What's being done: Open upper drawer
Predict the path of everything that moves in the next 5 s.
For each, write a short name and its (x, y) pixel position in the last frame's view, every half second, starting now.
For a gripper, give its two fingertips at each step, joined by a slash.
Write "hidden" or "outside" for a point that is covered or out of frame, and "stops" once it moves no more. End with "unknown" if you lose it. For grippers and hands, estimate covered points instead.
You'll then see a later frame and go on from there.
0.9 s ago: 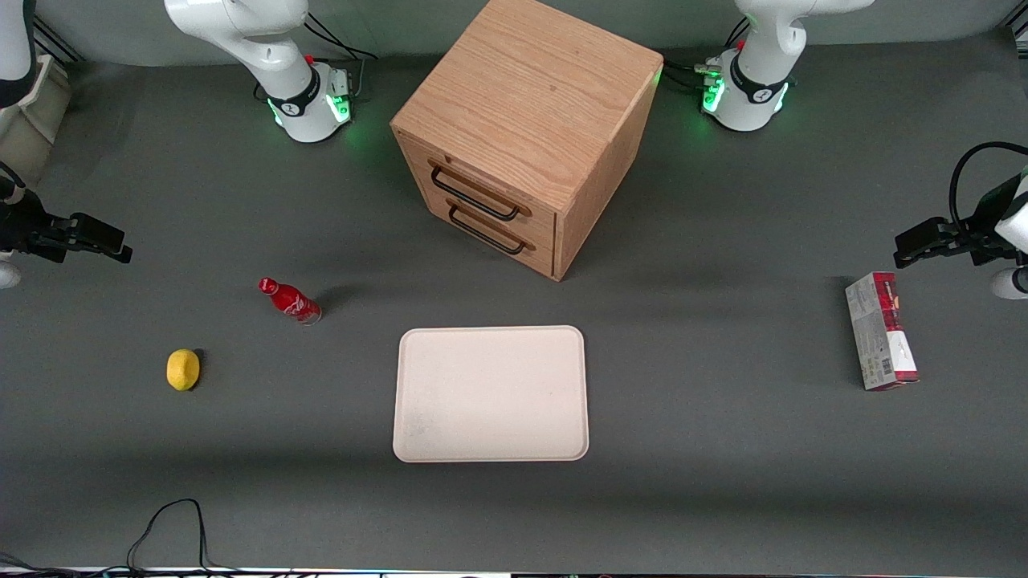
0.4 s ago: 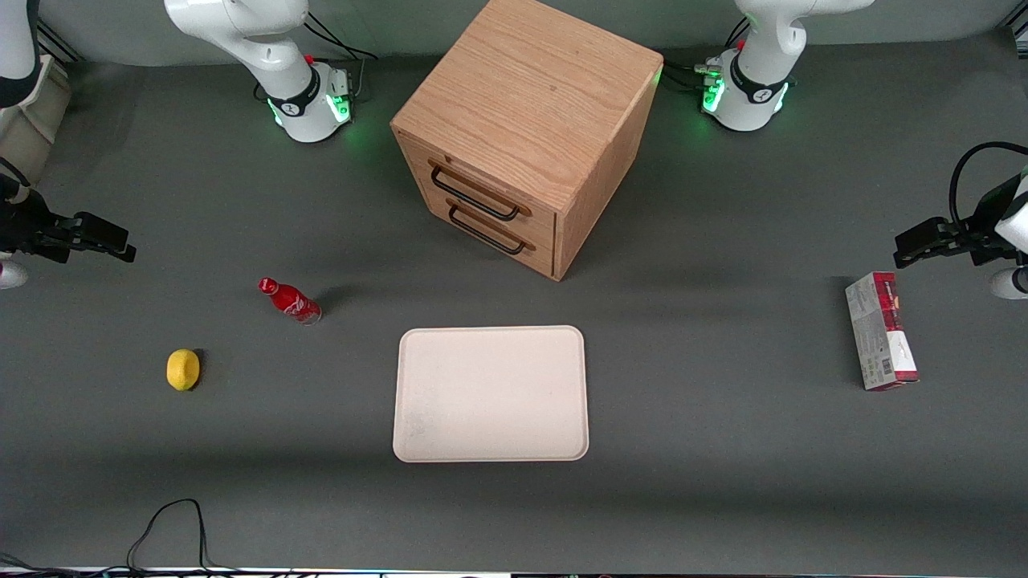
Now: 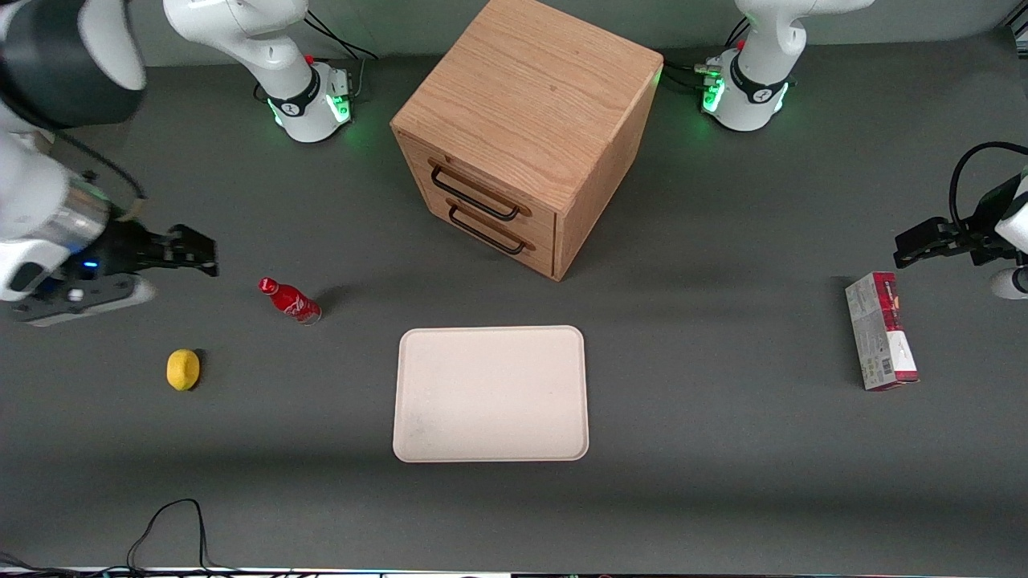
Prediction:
upper wooden drawer with black handle: (514, 140) (514, 140) (514, 140) (514, 140) (514, 140) (514, 140) (514, 140) (514, 140) (514, 140) (507, 151) (497, 165)
gripper: (150, 287)/(213, 271) (302, 274)/(356, 243) (404, 238)/(444, 196) (433, 231)/(466, 187) (425, 224)/(454, 177) (432, 235)/(460, 190) (447, 234)/(473, 190) (446, 241)/(472, 198) (446, 243)/(472, 201) (443, 248)/(469, 207) (426, 265)/(455, 225)

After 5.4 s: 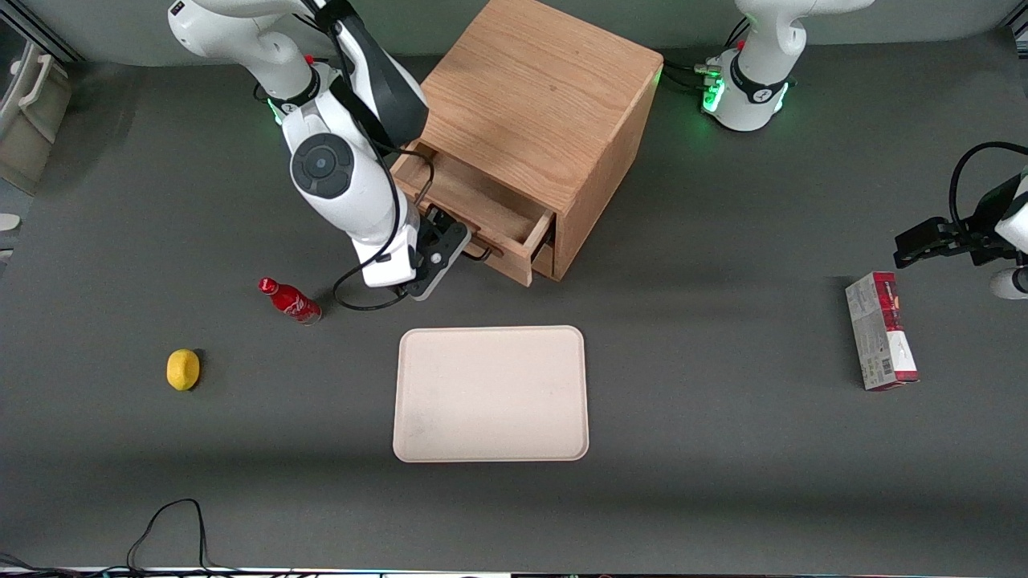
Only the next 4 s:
upper wooden drawer with black handle: (490, 177) (472, 202) (461, 218) (450, 234) (448, 237) stops
gripper: (417, 285)/(447, 245) (396, 311)/(428, 271) (382, 330)/(416, 290) (368, 346)/(404, 307) (359, 357)/(397, 318) (341, 352)/(382, 311) (241, 328)/(299, 300) (141, 304)/(205, 292) (65, 282)/(125, 279)

